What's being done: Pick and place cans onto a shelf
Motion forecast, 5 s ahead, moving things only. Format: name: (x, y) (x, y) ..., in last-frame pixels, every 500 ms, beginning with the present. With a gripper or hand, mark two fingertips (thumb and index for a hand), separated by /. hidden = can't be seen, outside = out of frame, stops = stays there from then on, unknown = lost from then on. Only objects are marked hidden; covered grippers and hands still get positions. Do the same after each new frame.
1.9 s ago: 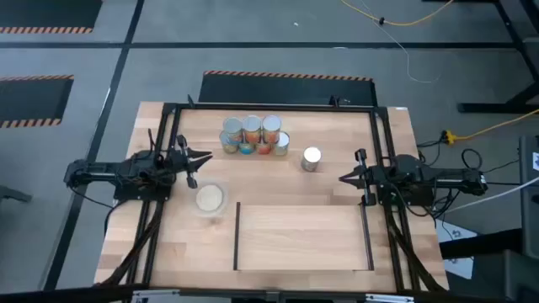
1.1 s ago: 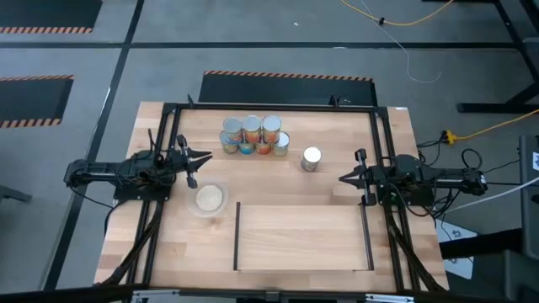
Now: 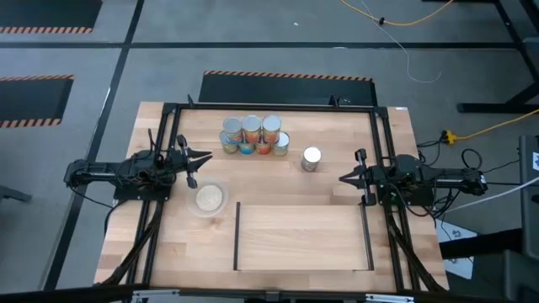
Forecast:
hand on the right: outside outside outside (112, 28)/(109, 35) (189, 12)/(185, 18) (294, 12)/(290, 18) (435, 18)/(436, 26) (536, 30)/(537, 40) outside outside outside
robot's left gripper: (212, 154)/(213, 156) (212, 153)/(212, 155) (208, 144)/(211, 152) (207, 141)/(211, 149) (207, 142)/(211, 152) (210, 147)/(213, 158) (210, 147)/(213, 159) (208, 142)/(213, 158) (205, 139)/(208, 156) (206, 133)/(210, 151) (223, 123)/(230, 139)

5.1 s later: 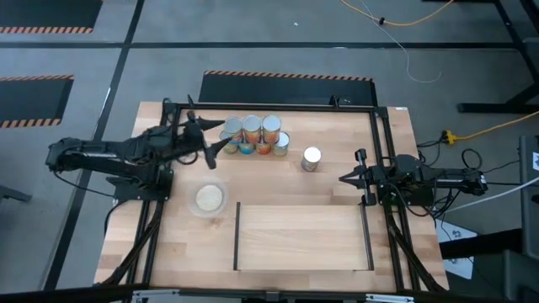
robot's left gripper: (226, 121)/(233, 137) (234, 119)/(241, 131) (235, 121)/(241, 133) (237, 124)/(242, 135) (236, 126)/(239, 133) (236, 128)/(239, 132) (238, 129)/(238, 130) (237, 129)/(237, 129) (237, 127)/(237, 127) (237, 125)/(237, 125) (233, 124)/(233, 124)

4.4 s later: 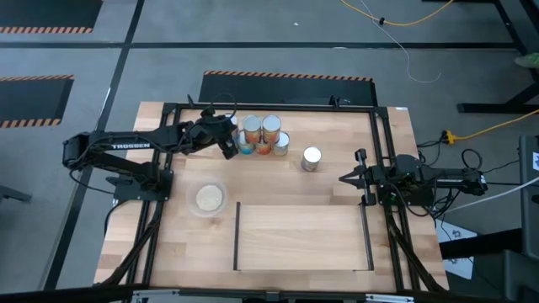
can with blue and red label: (230, 128) (236, 137) (242, 146) (248, 156) (260, 177) (276, 209) (276, 247) (263, 257) (262, 252) stops
robot's left gripper: (237, 126)/(237, 126) (233, 123)/(233, 123) (236, 134)/(236, 134) (236, 158)/(236, 158) (244, 181)/(244, 181) (272, 219)/(272, 219) (273, 261)/(273, 261) (262, 269)/(262, 269) (261, 267)/(261, 267) (262, 261)/(262, 262) (262, 260)/(261, 263)

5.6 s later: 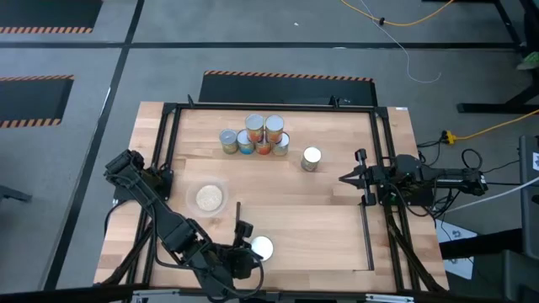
robot's left gripper: (263, 258)/(262, 263) (266, 254)/(265, 260) (255, 208)/(254, 213) (245, 179)/(245, 184) (244, 170)/(244, 175) (243, 164)/(244, 168) stops
robot's right gripper: (339, 180)/(339, 179) (339, 180)/(339, 179) (339, 180)/(339, 178) (340, 175)/(339, 168) (352, 159)/(352, 148) (340, 146)/(343, 136) (323, 148)/(325, 137) (315, 162)/(315, 152) (313, 166)/(313, 157) (312, 168)/(312, 159) (313, 165)/(313, 162)

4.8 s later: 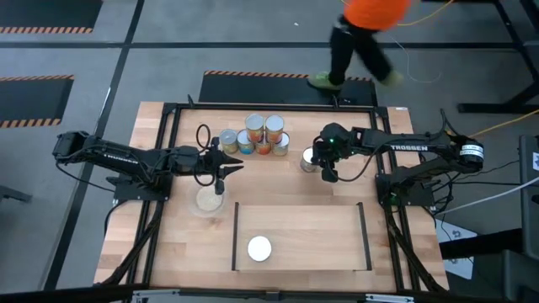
can with purple and yellow label: (310, 160) (311, 157) (311, 154) (311, 149) (312, 146) (317, 185) (309, 221) (293, 241) stops
robot's right gripper: (313, 166)/(312, 161) (313, 164)/(313, 162) (313, 163)/(313, 163) (312, 152)/(312, 152) (319, 149)/(319, 149) (333, 191)/(333, 191) (312, 230)/(312, 230) (293, 250)/(293, 250) (294, 253)/(294, 253) stops

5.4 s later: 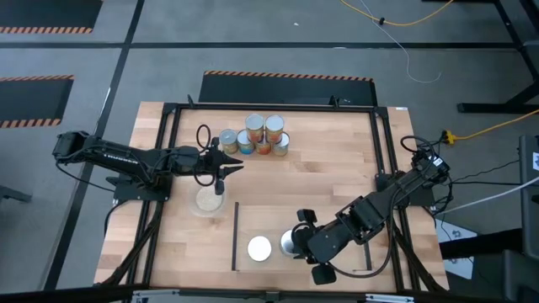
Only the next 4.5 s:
robot's right gripper: (295, 258)/(294, 251) (305, 255)/(302, 248) (299, 178)/(298, 171) (290, 136)/(290, 129) (275, 128)/(276, 122) (271, 128)/(272, 122) stops

